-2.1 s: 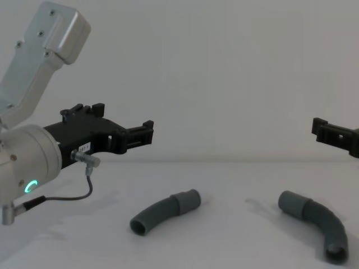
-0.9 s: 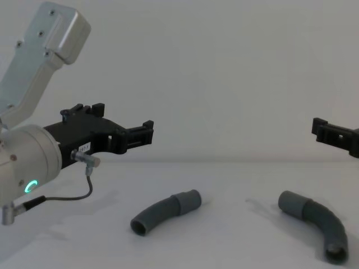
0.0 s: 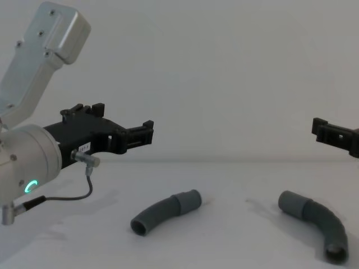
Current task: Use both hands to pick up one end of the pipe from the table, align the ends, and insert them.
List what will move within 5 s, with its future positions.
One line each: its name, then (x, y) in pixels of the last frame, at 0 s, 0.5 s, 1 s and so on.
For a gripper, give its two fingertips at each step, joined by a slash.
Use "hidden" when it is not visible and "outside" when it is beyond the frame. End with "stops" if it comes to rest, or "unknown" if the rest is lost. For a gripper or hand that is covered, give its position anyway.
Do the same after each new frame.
left gripper: (100, 110)/(150, 131) (106, 113)/(155, 134) (121, 122)/(168, 144) (135, 145)/(177, 168) (150, 168)/(187, 192) (155, 177)/(192, 200) (158, 183)/(194, 205) (163, 187)/(196, 206) (170, 191)/(197, 207) (177, 195)/(199, 207) (183, 198)/(194, 206)

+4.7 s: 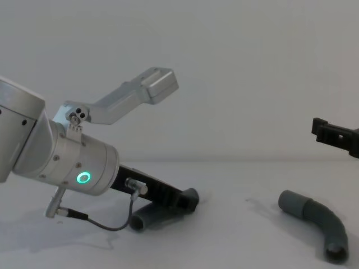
right gripper: (316, 127)/(358, 110) (315, 133)/(358, 115) (314, 145)/(358, 128) (311, 191)/(358, 173) (307, 207)/(357, 189) (308, 215)/(358, 199) (306, 221)/(356, 207) (300, 224)/(351, 211) (299, 227)/(344, 214) (303, 227)/(340, 216) (309, 226)/(336, 217)

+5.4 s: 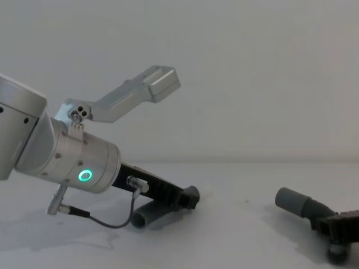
gray hose with white connector: (168, 206) (178, 180) (188, 154) (182, 151) (171, 154) (173, 156) (175, 158) (177, 160) (182, 159) (187, 159) (191, 160)
gray hose with gray socket: (318, 220) (315, 204) (312, 188) (320, 189) (329, 193) (334, 195) (339, 197) (342, 197) (338, 194) (335, 191) (333, 190)
left gripper: (184, 196)/(195, 203) (194, 168)/(205, 179) (204, 141)/(216, 154) (201, 139)/(208, 155) (194, 143)/(197, 161) (197, 146)/(198, 165) (201, 150)/(200, 169) (205, 152)/(202, 172) (209, 151)/(207, 171) (213, 151)/(212, 171) (217, 152)/(216, 171)
right gripper: (314, 225)/(333, 217) (308, 207)/(328, 199) (302, 190)/(322, 181) (314, 195)/(332, 182) (332, 206)/(346, 189) (337, 208)/(351, 191) (342, 211)/(355, 192) (346, 212)/(358, 193) (341, 208)/(354, 190) (338, 204)/(351, 187) (335, 204)/(349, 187)

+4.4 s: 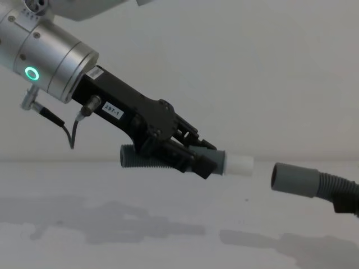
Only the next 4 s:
gray hose with white connector: (186, 159) (190, 160) (195, 160) (198, 162) (201, 162) (204, 160) (208, 157) stops
gray hose with gray socket: (335, 191) (333, 190) (331, 189) (329, 186) (329, 184) (330, 184) (330, 184) stops
left gripper: (213, 151)/(211, 171) (216, 152)/(215, 171) (220, 152)/(218, 172) (223, 154)/(221, 174) (226, 155)/(224, 174) (230, 153)/(228, 172) (236, 149)/(234, 169) (240, 146)/(238, 167) (239, 146)/(238, 167)
right gripper: (338, 205)/(352, 187) (335, 204)/(349, 187) (333, 203)/(347, 186) (330, 201)/(345, 183) (330, 199)/(344, 181) (330, 198)/(344, 181) stops

